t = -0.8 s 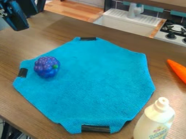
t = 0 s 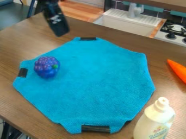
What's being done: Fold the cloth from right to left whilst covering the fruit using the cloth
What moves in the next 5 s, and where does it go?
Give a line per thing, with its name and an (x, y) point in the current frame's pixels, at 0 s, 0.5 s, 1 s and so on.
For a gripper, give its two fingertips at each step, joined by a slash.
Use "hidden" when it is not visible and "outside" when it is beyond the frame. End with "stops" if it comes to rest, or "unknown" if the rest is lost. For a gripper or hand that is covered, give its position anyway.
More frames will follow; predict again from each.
blue cloth: (88, 84) (88, 84) (88, 84) (88, 84) (88, 84) (88, 84) (87, 83) (87, 82) (78, 84) (70, 81) (62, 76)
black robot gripper: (63, 35)/(59, 28) (92, 33)/(110, 40) (116, 45)/(141, 51) (130, 57)/(155, 61) (135, 65)/(161, 68) (134, 71)/(159, 74) (136, 68)/(151, 70) (137, 61)/(143, 62) (111, 53)/(117, 53) (77, 43)/(83, 41) (51, 37)/(57, 35)

